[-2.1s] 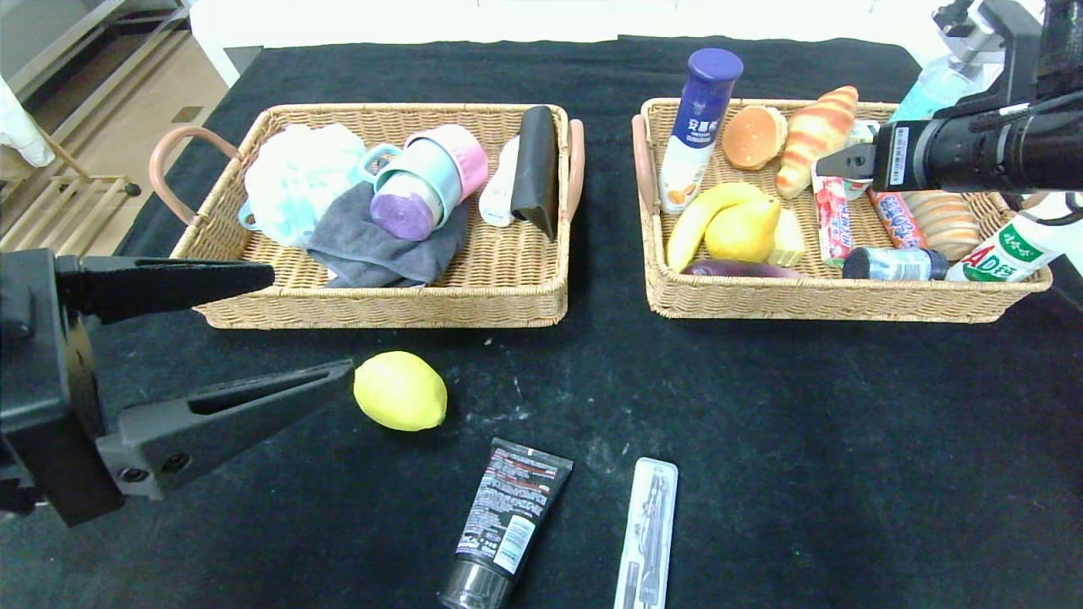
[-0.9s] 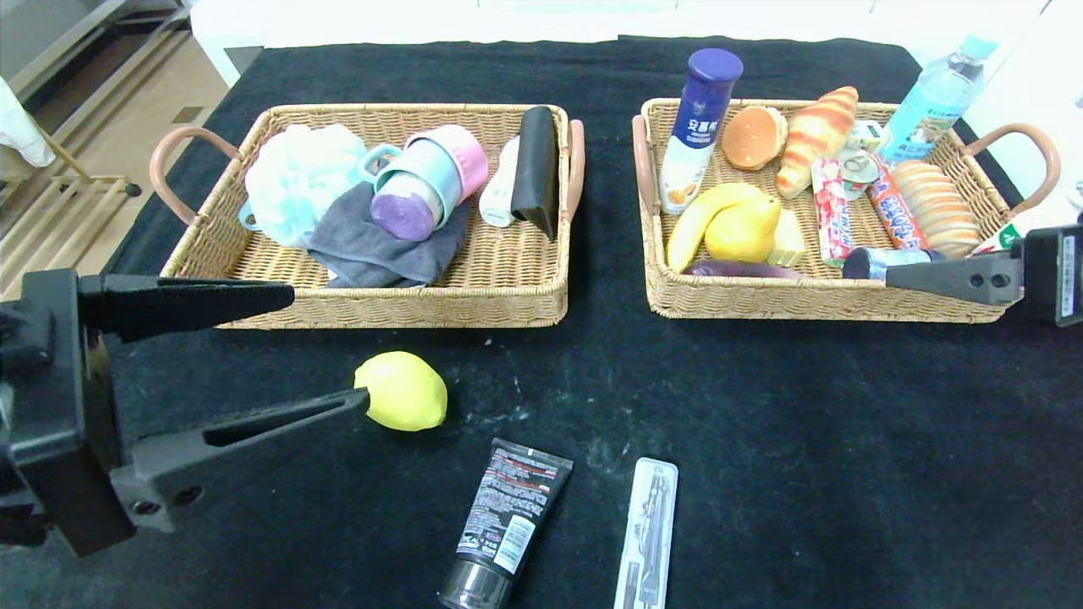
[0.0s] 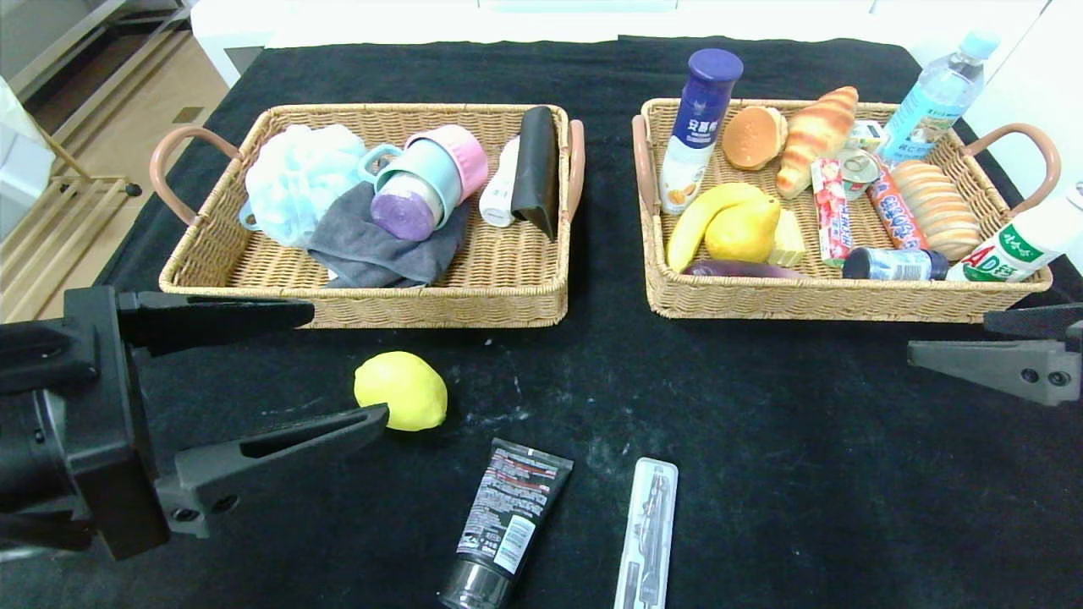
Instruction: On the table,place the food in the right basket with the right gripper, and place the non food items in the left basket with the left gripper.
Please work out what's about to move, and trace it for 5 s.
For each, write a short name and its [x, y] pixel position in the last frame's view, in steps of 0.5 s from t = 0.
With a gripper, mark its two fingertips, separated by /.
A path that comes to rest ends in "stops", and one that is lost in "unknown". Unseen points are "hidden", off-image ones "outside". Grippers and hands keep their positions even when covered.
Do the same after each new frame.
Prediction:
left gripper: [387, 409]/[315, 311] [395, 419]/[322, 317] [423, 460]/[357, 355] [468, 482]/[390, 380] [513, 521]/[420, 430] [536, 573]/[435, 493] [547, 572]/[444, 518] [552, 560]/[445, 524] [551, 555]/[446, 523] [536, 553]/[459, 530] [525, 552]/[469, 533]

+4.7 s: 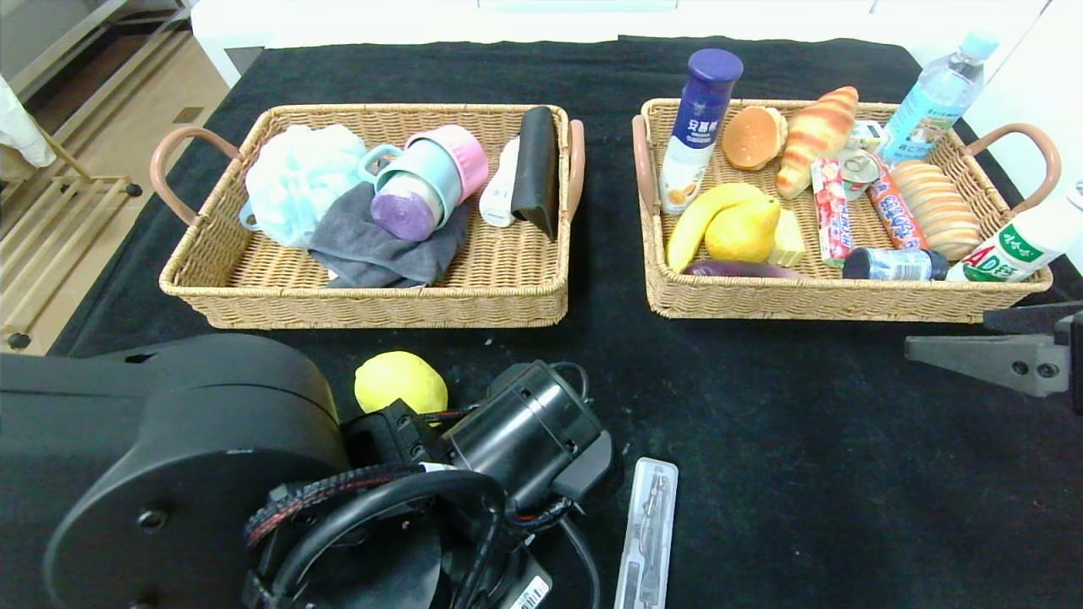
black cosmetic tube: hidden hidden [503, 513] [498, 436] [465, 333] [456, 222] [466, 199] [478, 182] [479, 202] [473, 231] [472, 231]
left gripper: [525, 552]/[469, 533] [525, 552]/[469, 533] [521, 541]/[464, 523] [516, 464]/[459, 443] [484, 357]/[428, 340] [479, 246]/[425, 232] [490, 218]/[439, 207] [502, 196]/[453, 188] [512, 190]/[453, 181] [528, 197]/[454, 178] [553, 201]/[474, 167]
right gripper: [904, 348]/[981, 318] [904, 348]/[981, 318] [904, 348]/[981, 318] [907, 347]/[983, 316] [907, 345]/[983, 316] [910, 344]/[988, 315] [916, 341]/[994, 312] stops

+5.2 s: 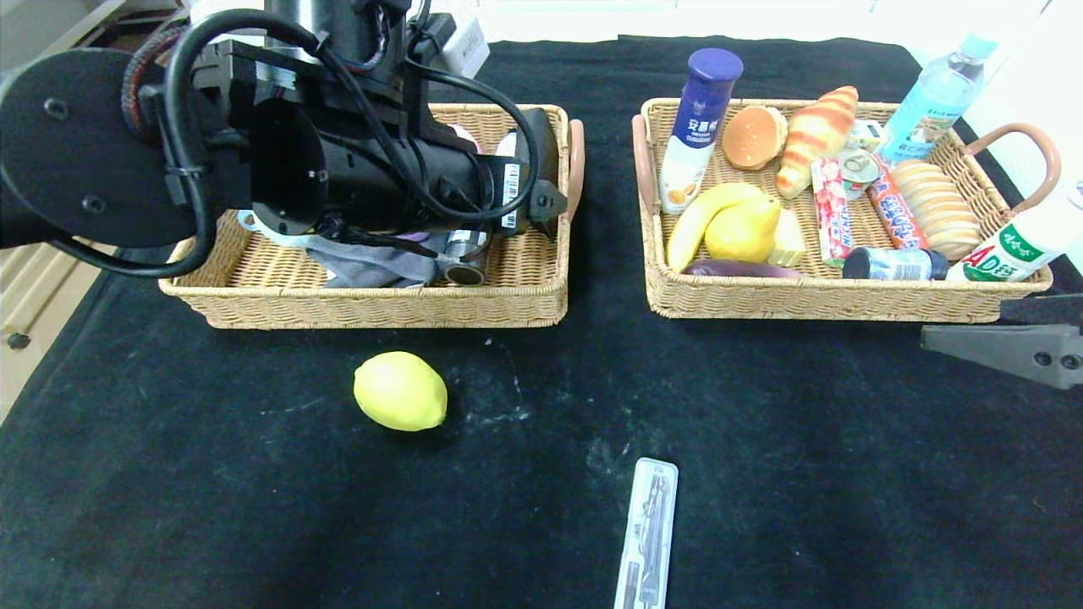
left gripper: [563, 203]/[482, 162] [603, 251]/[519, 196] [620, 333]/[533, 281] [643, 417]/[544, 382] [667, 472]/[559, 442] [680, 510]/[575, 484] [687, 537]/[590, 516] [686, 552]/[602, 535] [678, 557]/[610, 546] [667, 559]/[619, 552] [664, 559]/[620, 552]
right gripper: [921, 337]/[998, 308] [914, 340]/[994, 311] [911, 340]/[991, 313] [907, 342]/[985, 315] [904, 343]/[984, 316] [903, 344]/[982, 316] [900, 346]/[979, 318] [898, 347]/[976, 320] stops

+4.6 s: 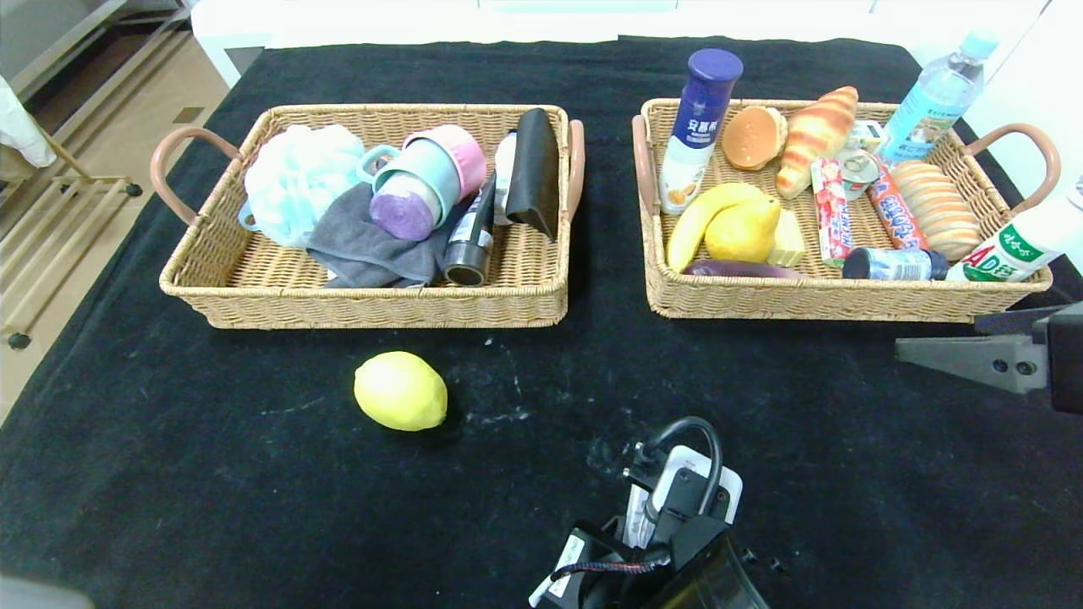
long clear plastic case: [646, 538] [645, 537] [643, 536] hidden hidden hidden [481, 248] [467, 201] [465, 180] [468, 169] [472, 157]
left gripper: [665, 560]/[621, 553] [663, 559]/[619, 552] [662, 558]/[618, 552] [637, 512]/[594, 503] [610, 460]/[567, 449] [549, 356]/[508, 347] [499, 262]/[460, 254] [483, 212]/[447, 205] [482, 189]/[447, 182] [485, 176]/[451, 169] [489, 162]/[455, 156]

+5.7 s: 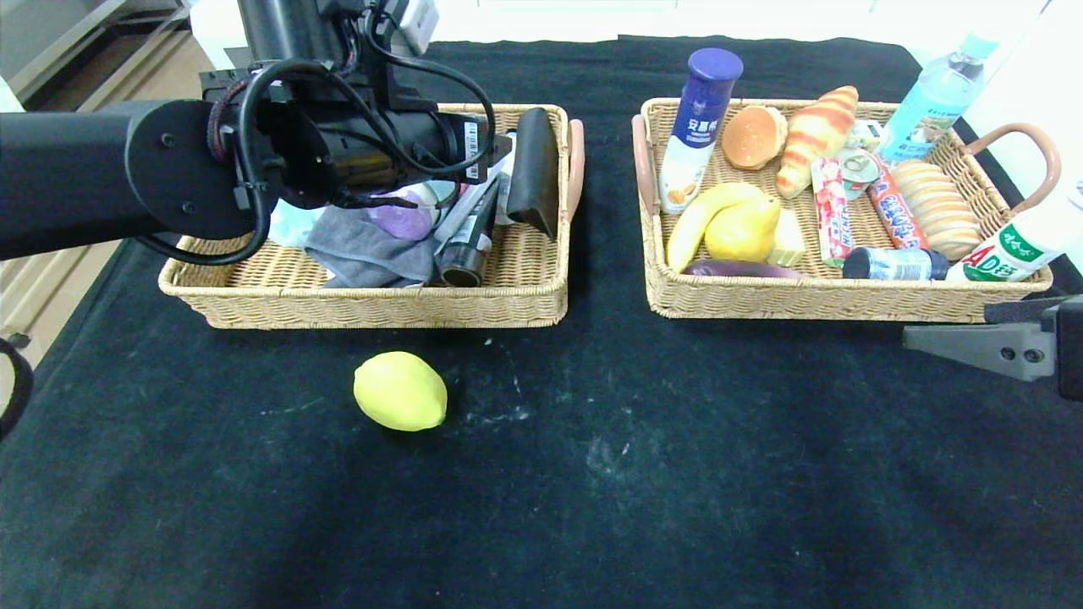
left gripper: [511, 145]/[438, 135] [513, 146]/[437, 133] [496, 154]/[423, 127] [466, 187]/[394, 145] [439, 230]/[364, 177] [428, 295]/[342, 254] [437, 342]/[340, 334] [447, 367]/[344, 382] [454, 379]/[348, 406] [458, 382]/[352, 412] [449, 381]/[357, 411]

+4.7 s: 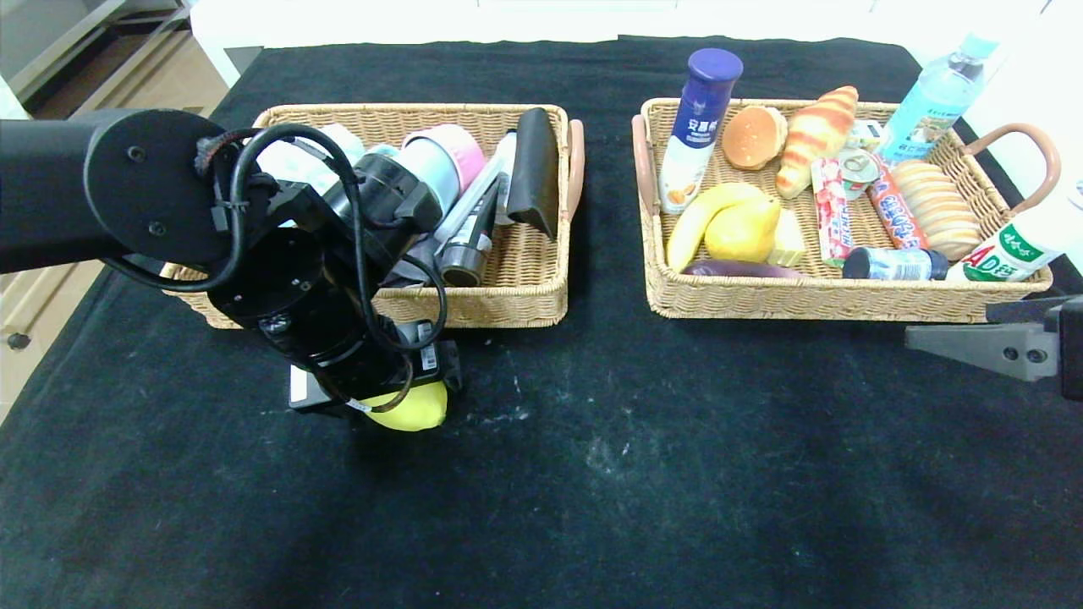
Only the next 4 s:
yellow lemon: [401, 391] [396, 394] [394, 394] [454, 356] [514, 317] [574, 277] [623, 225] [658, 197] [683, 189]
left gripper: [459, 382]/[354, 413] [442, 381]/[359, 409] [440, 381]/[357, 409] [503, 341]/[418, 367] [567, 302]/[478, 324] [629, 262]/[538, 281] [674, 210]/[587, 227] [714, 181]/[625, 197] [739, 173]/[651, 188]
right gripper: [904, 337]/[987, 311] [904, 337]/[987, 311] [904, 337]/[987, 311] [905, 335]/[988, 310] [907, 334]/[990, 309] [909, 333]/[992, 308] [909, 333]/[992, 308] [918, 324]/[1000, 299] [937, 314]/[1016, 289]

